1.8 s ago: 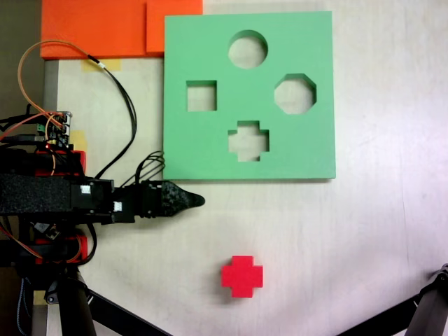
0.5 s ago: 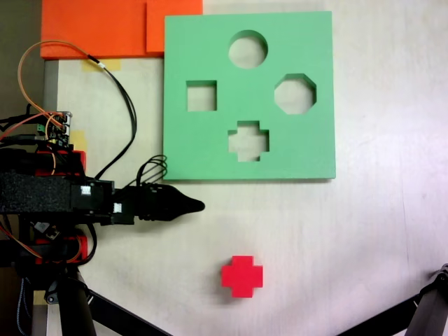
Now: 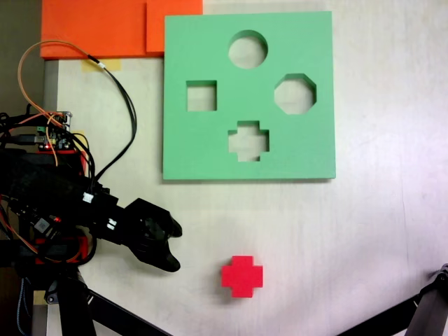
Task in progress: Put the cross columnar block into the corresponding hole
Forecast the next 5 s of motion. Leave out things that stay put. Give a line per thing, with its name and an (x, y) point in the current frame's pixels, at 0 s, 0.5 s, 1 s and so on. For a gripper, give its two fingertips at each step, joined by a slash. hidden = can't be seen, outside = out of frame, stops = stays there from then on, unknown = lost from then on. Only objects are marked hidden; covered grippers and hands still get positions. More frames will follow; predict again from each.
red cross-shaped block: (242, 276) (242, 276) (242, 276) (242, 276) (242, 276) (242, 276) (242, 276) (238, 273) (232, 261) (224, 183) (220, 156)
gripper: (186, 256)/(167, 230) (167, 250)/(147, 222) (211, 279)/(171, 228) (245, 302)/(201, 245) (258, 307)/(216, 251) (251, 303)/(215, 253) (239, 296)/(211, 255) (238, 297)/(211, 256) (231, 273)/(198, 233) (231, 196)/(187, 169) (230, 169)/(184, 149)

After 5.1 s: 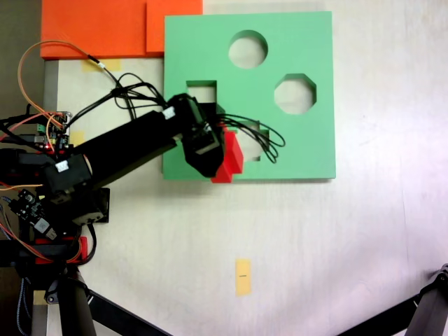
red cross-shaped block: (220, 154) (234, 141) (243, 134) (245, 132) (247, 133) (248, 136) stops
gripper: (230, 170)/(185, 149) (251, 153)/(206, 135) (258, 147)/(214, 129) (260, 145)/(216, 127) (263, 143)/(219, 128) (267, 145)/(219, 128) (281, 148)/(207, 123) (200, 189)/(155, 170) (203, 242)/(168, 220) (207, 224)/(180, 214) (199, 219)/(170, 212)

